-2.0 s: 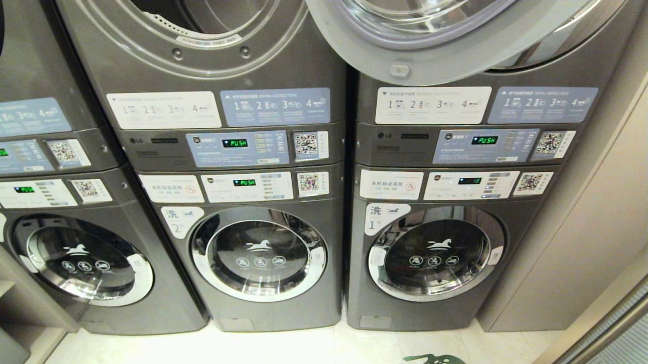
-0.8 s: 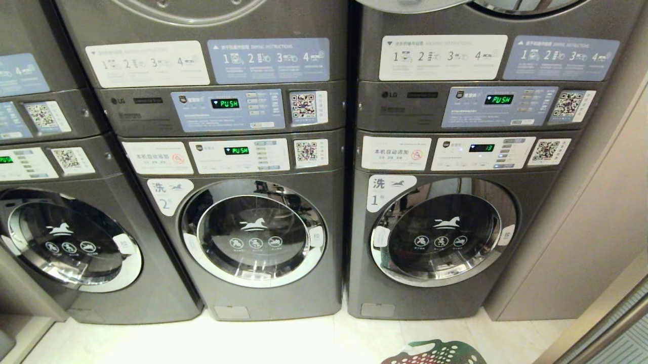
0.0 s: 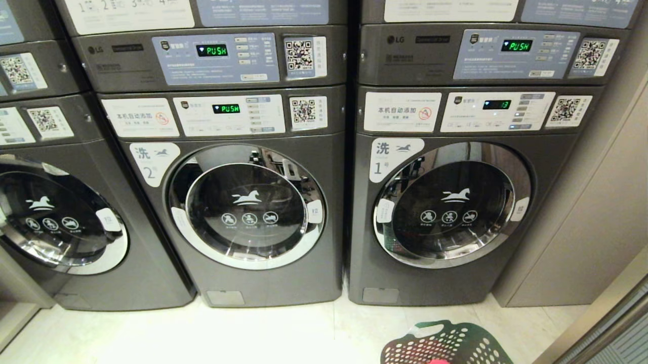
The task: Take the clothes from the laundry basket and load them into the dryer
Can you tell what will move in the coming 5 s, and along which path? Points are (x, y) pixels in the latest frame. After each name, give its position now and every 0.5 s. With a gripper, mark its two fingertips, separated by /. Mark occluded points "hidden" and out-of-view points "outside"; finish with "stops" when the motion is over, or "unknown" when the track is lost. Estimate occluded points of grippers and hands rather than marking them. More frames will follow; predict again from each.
red cloth garment: (437, 362) (443, 359) (444, 356) (444, 356) (440, 355) (433, 354) (437, 355) (437, 355) (437, 354) (448, 355) (457, 355)
green perforated laundry basket: (448, 349) (456, 345) (464, 342) (464, 341) (465, 344) (468, 349) (472, 350) (472, 350) (473, 349) (478, 347) (484, 345)

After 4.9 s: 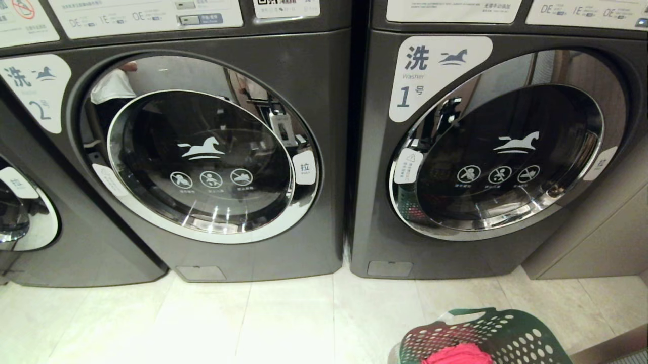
red cloth garment: (457, 356) (458, 349) (460, 343) (462, 336) (466, 333) (470, 330) stops
green perforated laundry basket: (483, 346) (490, 343) (496, 340) (503, 338) (508, 336) (512, 335) stops
right gripper: outside outside outside outside outside outside outside outside (608, 308)/(583, 355) (580, 311)/(564, 357) (561, 322)/(550, 360)

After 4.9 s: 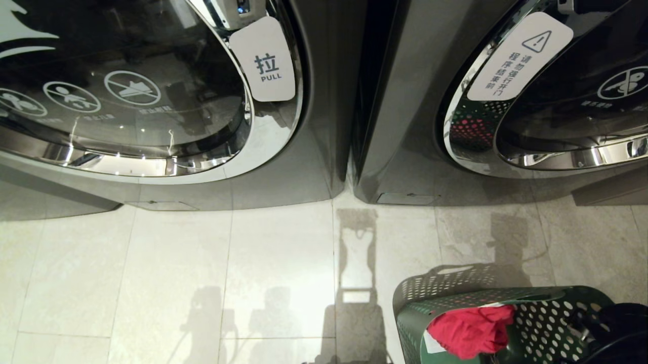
red cloth garment: (471, 330) (472, 330) (472, 331) (479, 328) (502, 329) (509, 330) stops
green perforated laundry basket: (514, 335) (514, 335) (517, 335) (525, 335) (538, 330) stops
right gripper: (567, 320)/(554, 360) (543, 327)/(538, 361) (557, 331)/(553, 362) (572, 330)/(568, 362) (558, 320)/(550, 358) (533, 325)/(534, 358) (529, 325)/(529, 359) (535, 320)/(527, 358) (515, 334)/(526, 359) (508, 322)/(523, 356) (509, 319)/(525, 355)

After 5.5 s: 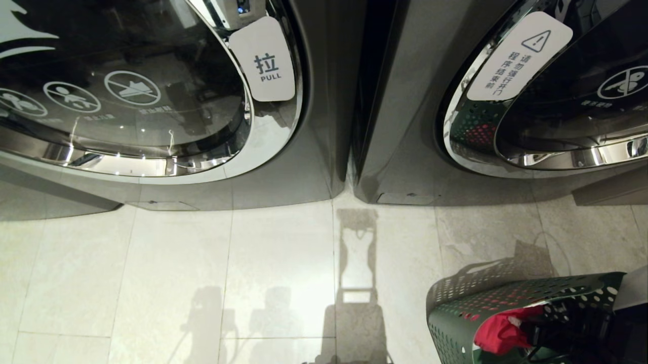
red cloth garment: (509, 330) (510, 330) (519, 330) (552, 326) (586, 320) (609, 294) (616, 270) (607, 280) (599, 316) (595, 336) (596, 335)
green perforated laundry basket: (539, 328) (540, 328) (543, 328) (543, 326) (544, 324) (544, 316) (545, 312) stops
right gripper: (510, 320)/(528, 356) (521, 321)/(530, 351) (540, 316)/(546, 331) (569, 311)/(572, 324) (600, 303)/(602, 316) (630, 275)/(632, 288) (639, 244)/(642, 256) (638, 232)/(642, 244) outside outside outside

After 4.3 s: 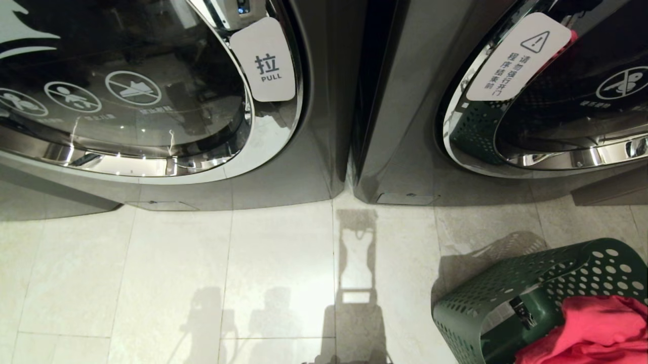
green perforated laundry basket: (545, 310) (545, 310) (545, 310) (544, 311) (540, 312) (531, 315) (523, 319) (516, 323) (511, 328) (508, 333) (504, 336)

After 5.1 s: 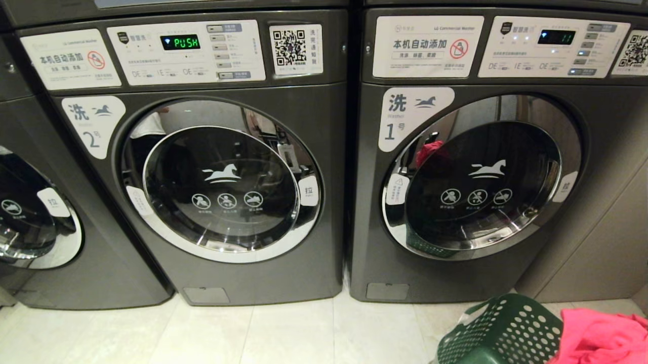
green perforated laundry basket: (504, 337) (497, 343) (489, 348) (481, 352) (474, 355) (469, 357) (467, 359) stops

